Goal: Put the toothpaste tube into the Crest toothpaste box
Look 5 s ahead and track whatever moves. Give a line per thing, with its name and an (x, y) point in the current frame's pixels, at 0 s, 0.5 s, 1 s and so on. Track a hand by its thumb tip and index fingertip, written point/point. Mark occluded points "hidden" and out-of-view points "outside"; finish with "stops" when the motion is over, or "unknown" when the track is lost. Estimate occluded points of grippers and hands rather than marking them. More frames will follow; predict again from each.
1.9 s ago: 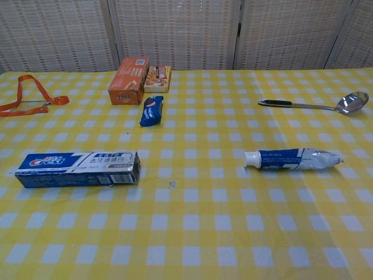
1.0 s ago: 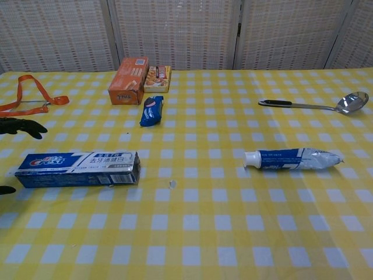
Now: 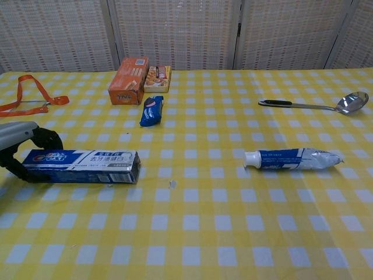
blue and white Crest toothpaste box: (80, 166) (77, 163) (74, 149) (61, 133) (45, 120) (37, 115) (35, 114) (41, 119) (53, 122) (72, 120) (88, 117)
blue and white toothpaste tube: (293, 159) (293, 159) (293, 159) (293, 159) (290, 162) (290, 162) (293, 151) (286, 121) (268, 93) (241, 99) (221, 99)
left robot hand: (50, 177)/(59, 152) (48, 174)/(55, 150) (43, 165)/(48, 138) (24, 150)/(29, 121) (5, 139)/(9, 110) (0, 134)/(1, 105) (0, 134)/(0, 105) (3, 138)/(4, 108) (15, 141)/(18, 111) (33, 140)/(37, 108) (49, 143)/(53, 107)
right robot hand: outside outside outside (344, 164)/(319, 140) (329, 170)/(308, 146) (317, 168)/(305, 150) (318, 155)/(313, 141) (311, 129)/(309, 112) (295, 105)/(295, 84) (271, 110)/(269, 89) (251, 115)/(250, 92)

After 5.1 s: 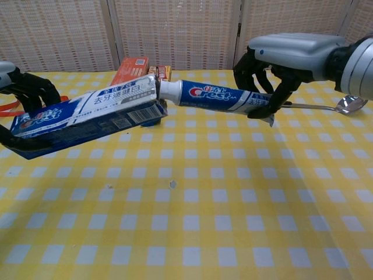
blue and white Crest toothpaste box: (91, 117) (100, 122) (107, 131) (110, 137) (113, 149) (117, 151) (122, 153) (121, 152) (114, 148) (118, 139) (100, 92)
blue and white toothpaste tube: (217, 99) (213, 104) (213, 106) (211, 105) (215, 109) (210, 110) (205, 108) (194, 110) (164, 96) (123, 135) (103, 90)
left robot hand: (52, 143)/(57, 107) (60, 148)/(66, 111) (65, 161)/(74, 121) (69, 171)/(80, 130) (72, 182)/(85, 142) (80, 186)/(92, 146) (87, 188)/(99, 149) (87, 187)/(100, 149) (87, 187)/(100, 146) (87, 176)/(97, 139) (82, 142)/(83, 103)
right robot hand: (248, 116)/(246, 92) (245, 117)/(243, 94) (244, 115)/(242, 94) (244, 110)/(241, 88) (251, 109)/(246, 88) (243, 107)/(238, 85) (237, 101)/(232, 79) (224, 101)/(220, 79) (187, 86)/(173, 64) (163, 71)/(137, 8) outside

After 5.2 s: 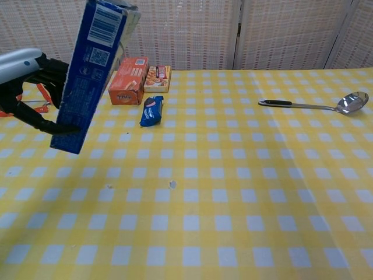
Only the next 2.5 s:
blue and white Crest toothpaste box: (93, 73) (69, 101) (62, 148) (79, 176) (83, 174) (83, 174)
blue and white toothpaste tube: (95, 72) (71, 100) (65, 146) hidden hidden hidden
left robot hand: (80, 129)/(78, 89) (52, 141)/(50, 104) (37, 174)/(45, 141) (50, 190)/(66, 155) (53, 181)/(85, 120) outside

